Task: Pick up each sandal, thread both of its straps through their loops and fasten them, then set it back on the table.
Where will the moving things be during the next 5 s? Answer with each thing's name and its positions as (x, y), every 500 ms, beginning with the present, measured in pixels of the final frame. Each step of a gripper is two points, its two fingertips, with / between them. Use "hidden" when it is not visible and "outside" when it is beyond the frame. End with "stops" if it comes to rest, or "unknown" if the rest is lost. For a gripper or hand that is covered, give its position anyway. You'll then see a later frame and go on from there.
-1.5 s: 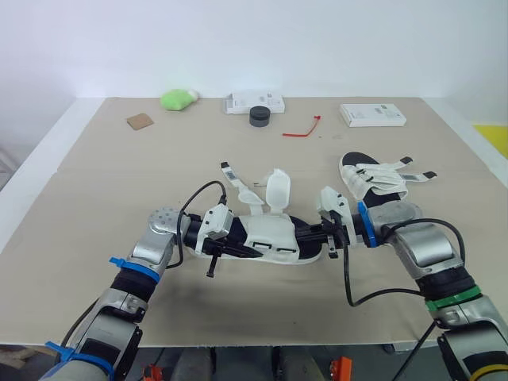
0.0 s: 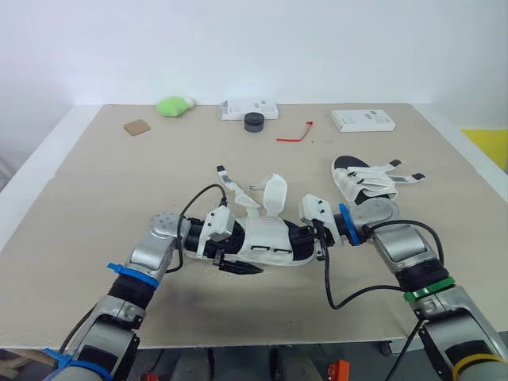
white sandal with black insole: (250, 240) (247, 240) (244, 240) (242, 241) stops
left gripper: (264, 271)/(261, 271) (253, 235)/(246, 242) (241, 199)/(231, 213) (239, 179)/(228, 193) (247, 179)/(240, 185) (250, 192)/(247, 194) (259, 230)/(257, 229) (262, 253)/(262, 250) (255, 261)/(259, 240) (247, 258)/(252, 221) (240, 220)/(238, 209)
right gripper: (286, 235)/(287, 241) (283, 235)/(284, 242) (280, 236)/(281, 242) (278, 236)/(279, 242) stops

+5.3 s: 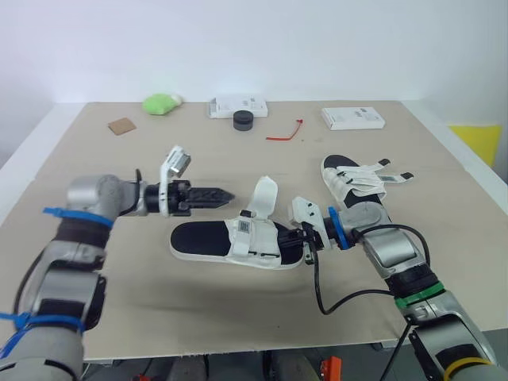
left gripper: (236, 197)/(230, 202) (247, 196)/(237, 208) (251, 206)/(240, 216) (256, 208)/(247, 217) (248, 211)/(246, 214) (256, 246)/(254, 250) (251, 288)/(258, 271) (235, 308)/(248, 274) (239, 284)/(234, 278) (268, 280)/(261, 279) (265, 286)/(260, 285)

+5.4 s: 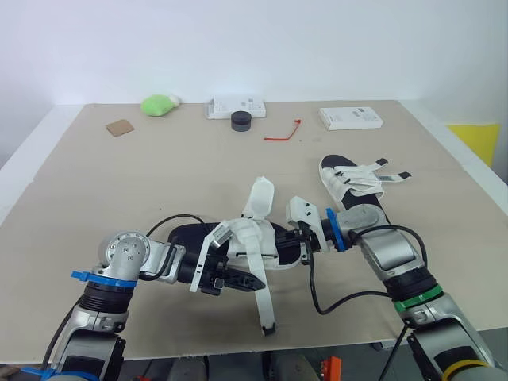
left gripper: (266, 286)/(262, 286) (256, 268)/(253, 268) (239, 217)/(236, 219) (244, 202)/(240, 204) (235, 213)/(233, 214) (240, 227)/(238, 228) (234, 260)/(232, 260) (210, 266)/(216, 255) (213, 302)/(220, 280) (230, 313)/(237, 288) (235, 300)/(237, 289)

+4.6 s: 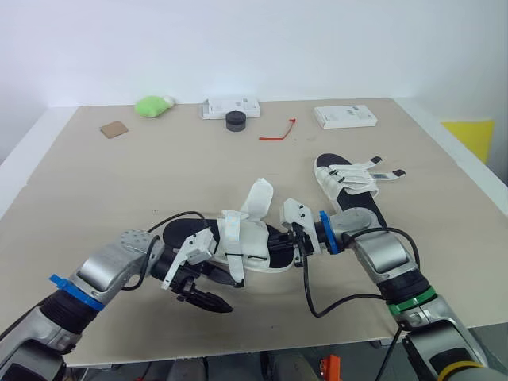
left gripper: (233, 310)/(240, 285) (236, 298)/(236, 290) (239, 295)/(236, 293) (236, 271)/(233, 271) (257, 210)/(254, 213) (258, 215)/(254, 220) (264, 210)/(257, 221) (252, 172)/(247, 198) (260, 171)/(249, 190) (275, 175)/(263, 197) (270, 164)/(259, 185)

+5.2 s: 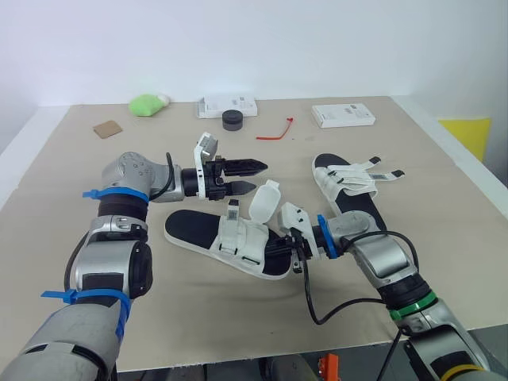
left gripper: (268, 167)/(257, 187) (275, 183)/(263, 201) (268, 208)/(260, 217) (252, 163)/(253, 184) (257, 168)/(252, 188) (262, 183)/(255, 200) (270, 200)/(264, 208) (269, 219)/(269, 227) (269, 234)/(270, 242) (278, 237)/(273, 238) (280, 243)/(276, 244)

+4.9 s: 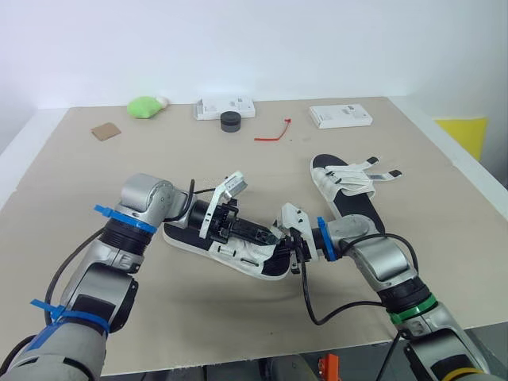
left gripper: (280, 241)/(276, 242) (279, 249)/(275, 249) (273, 226)/(270, 227) (265, 234)/(262, 234) (248, 276)/(255, 253) (228, 312)/(244, 265) (228, 315)/(230, 288) (254, 301)/(247, 291) (256, 289)/(252, 287) (257, 256)/(253, 257) (259, 227)/(256, 229)

